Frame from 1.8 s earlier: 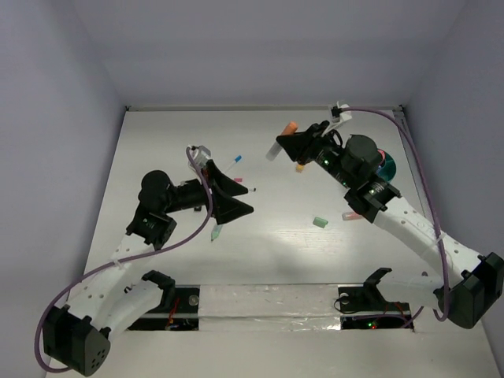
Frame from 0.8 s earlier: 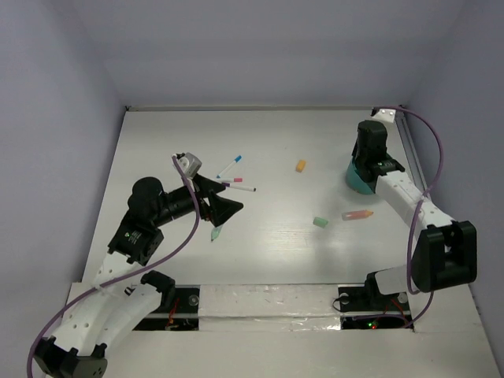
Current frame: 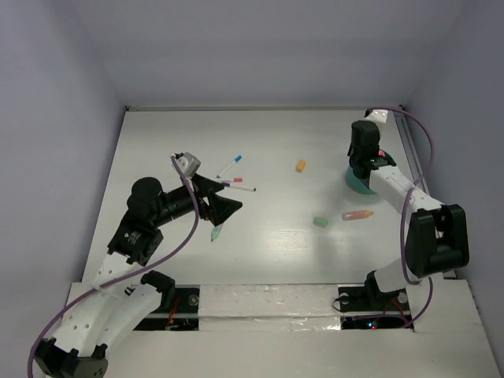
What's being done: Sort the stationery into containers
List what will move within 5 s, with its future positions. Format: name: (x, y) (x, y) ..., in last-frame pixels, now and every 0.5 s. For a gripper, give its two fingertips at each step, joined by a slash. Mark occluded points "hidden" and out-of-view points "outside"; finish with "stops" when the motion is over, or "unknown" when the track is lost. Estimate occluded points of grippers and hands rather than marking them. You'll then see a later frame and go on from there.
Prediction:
orange pencil-shaped highlighter: (358, 215) (358, 215) (358, 215) (358, 215) (358, 215) (358, 215) (361, 213) (348, 207) (299, 186) (248, 185) (236, 177)
robot's left gripper: (225, 185)/(242, 203) (223, 184)/(241, 200) (216, 179)/(229, 188) (219, 180)/(223, 183) (214, 179)/(228, 186) (216, 185)/(234, 203) (215, 187)/(235, 207) (222, 190)/(240, 209) (243, 197)/(254, 208) (237, 193)/(247, 197) (233, 190)/(241, 193)
robot's right gripper: (360, 145)/(367, 147) (356, 138)/(372, 142) (296, 159)/(298, 159) (295, 160)/(312, 160) (316, 173)/(337, 177) (352, 205)/(374, 219) (354, 210)/(367, 221) (351, 210)/(355, 214) (286, 181)/(291, 182) (244, 182)/(249, 182) (230, 179)/(235, 178)

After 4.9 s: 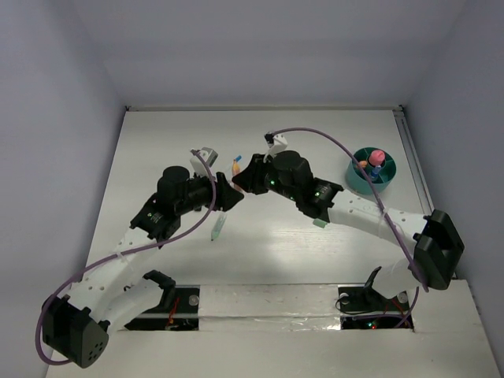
orange pencil-shaped highlighter: (237, 177) (231, 177) (225, 175) (221, 173) stops
yellow-orange highlighter cap: hidden (301, 165) hidden (301, 165) (301, 165) (296, 167) (284, 173) stops
robot's left gripper: (233, 191)/(242, 194) (232, 187)/(234, 188) (229, 187)/(231, 188) (222, 185)/(225, 186) stops
robot's right gripper: (234, 177)/(238, 176) (224, 178)/(228, 178) (254, 169)/(266, 169) (296, 169)/(315, 171) (290, 162)/(310, 162) (280, 164)/(297, 164) (265, 175)/(283, 169) (261, 175)/(276, 169) (263, 180)/(278, 174) (270, 168)/(287, 162) (274, 171)/(291, 166)

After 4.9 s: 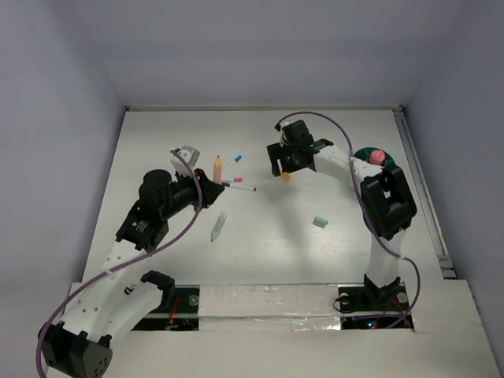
orange pencil-shaped highlighter: (217, 172) (217, 172) (217, 172) (217, 172) (217, 172) (217, 172) (220, 174) (225, 175) stops
yellow-orange highlighter cap: (285, 176) (286, 174) (286, 174) (285, 176) (285, 176) (286, 176) (286, 178) (263, 161) (232, 150) (229, 155) (229, 154)
robot's left gripper: (220, 184)/(223, 185) (220, 184)/(223, 185) (220, 184)/(223, 185) (220, 184)/(223, 185) (220, 184)/(223, 185) (220, 184)/(223, 185) (221, 185)/(224, 186) (228, 189)/(231, 189) stops
robot's right gripper: (274, 172)/(291, 166) (277, 177)/(293, 174) (277, 179)/(294, 176) (273, 180)/(291, 178) (277, 175)/(292, 174) (280, 174)/(291, 173) (283, 174)/(288, 173) (255, 138)/(260, 138) (229, 140)/(233, 139) (222, 147)/(227, 147) (226, 144)/(231, 144)

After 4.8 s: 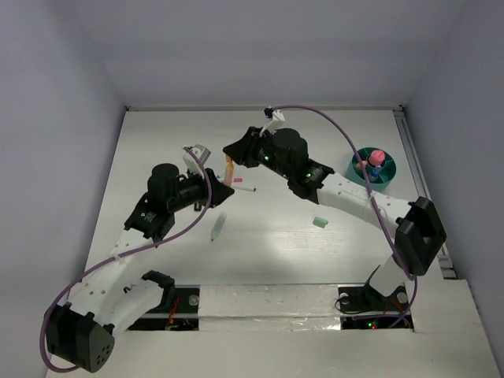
orange pencil-shaped highlighter: (228, 176) (228, 175) (228, 175) (224, 178) (224, 179) (224, 185) (224, 191) (224, 199) (223, 204) (256, 172) (297, 134)
yellow-orange highlighter cap: (228, 157) (229, 155) (228, 161) (226, 165) (226, 166) (226, 172) (227, 178) (226, 186) (225, 192) (260, 158) (302, 121)
robot's left gripper: (230, 187)/(233, 189) (230, 188)/(233, 189) (230, 187)/(232, 188) (226, 188)/(229, 189) (226, 189)/(228, 190) (227, 194)/(229, 195) (226, 200)/(228, 201) (220, 216)/(223, 217) (222, 218)/(224, 219) (215, 186)/(236, 193) (215, 183)/(236, 192)
robot's right gripper: (225, 147)/(229, 147) (227, 142)/(232, 142) (225, 149)/(230, 149) (223, 156)/(227, 156) (222, 158)/(227, 158) (225, 165)/(231, 165) (223, 173)/(228, 173) (213, 192)/(218, 191) (219, 193)/(224, 193) (245, 139)/(251, 140) (353, 110)/(359, 113)

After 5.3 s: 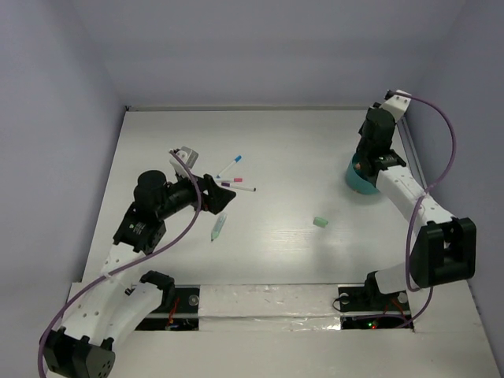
grey highlighter with orange cap: (360, 167) hidden hidden hidden (385, 176) stops
robot's left gripper: (214, 182)/(235, 192) (213, 181)/(234, 192) (213, 181)/(234, 192) (213, 181)/(234, 192) (213, 181)/(233, 192) (210, 180)/(218, 183) (188, 172)/(210, 176) stops
robot's right gripper: (376, 117)/(383, 120) (371, 128)/(378, 130) (369, 131)/(375, 133) (361, 140)/(375, 144) (345, 147)/(345, 147) (263, 223)/(279, 218) (207, 231)/(228, 220) (222, 230)/(232, 222) (235, 239)/(252, 222) (227, 240)/(245, 227) (229, 225)/(236, 220)

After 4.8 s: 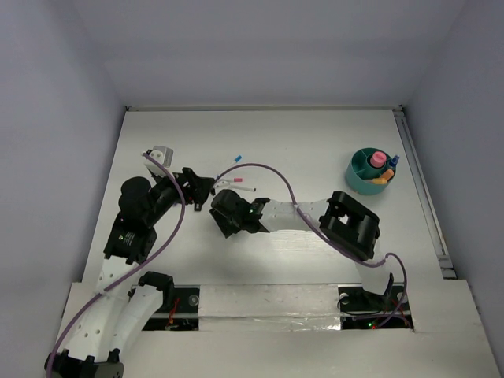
green pencil-shaped highlighter: hidden hidden (240, 175) (220, 170) (215, 171) stops
robot's left gripper: (190, 174)/(212, 178) (190, 174)/(215, 178) (211, 178)/(225, 182) (219, 179)/(229, 182) (221, 180)/(224, 181) (219, 180)/(222, 181) (219, 180)/(221, 181) (219, 180)/(221, 181) (220, 181)/(222, 182) stops
robot's right gripper: (224, 228)/(236, 219) (233, 221)/(237, 218) (235, 165)/(241, 164) (215, 163)/(220, 163) (210, 166)/(215, 165) (245, 177)/(262, 174) (302, 219)/(325, 226) (311, 204)/(327, 204) (307, 220)/(324, 214) (312, 223)/(324, 218) (314, 223)/(317, 222)

